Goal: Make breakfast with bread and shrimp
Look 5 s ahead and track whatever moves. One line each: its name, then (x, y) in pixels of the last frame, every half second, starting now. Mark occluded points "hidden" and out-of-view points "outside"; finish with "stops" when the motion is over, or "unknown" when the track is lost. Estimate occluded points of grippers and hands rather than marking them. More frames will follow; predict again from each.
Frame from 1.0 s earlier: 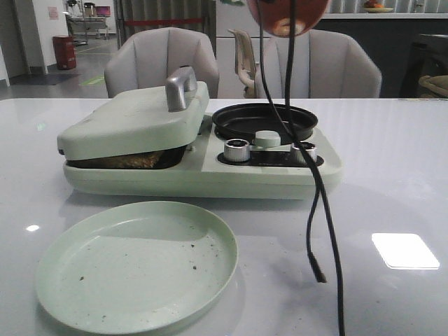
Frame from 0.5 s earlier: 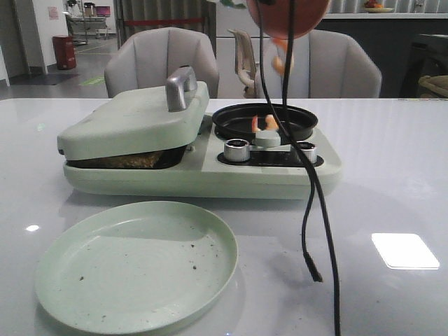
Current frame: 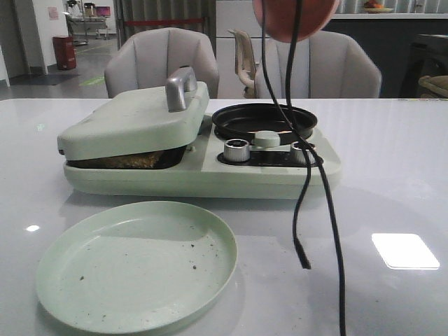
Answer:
pink bowl: (294, 6) (372, 66) (447, 127) (447, 175) (445, 203) stops

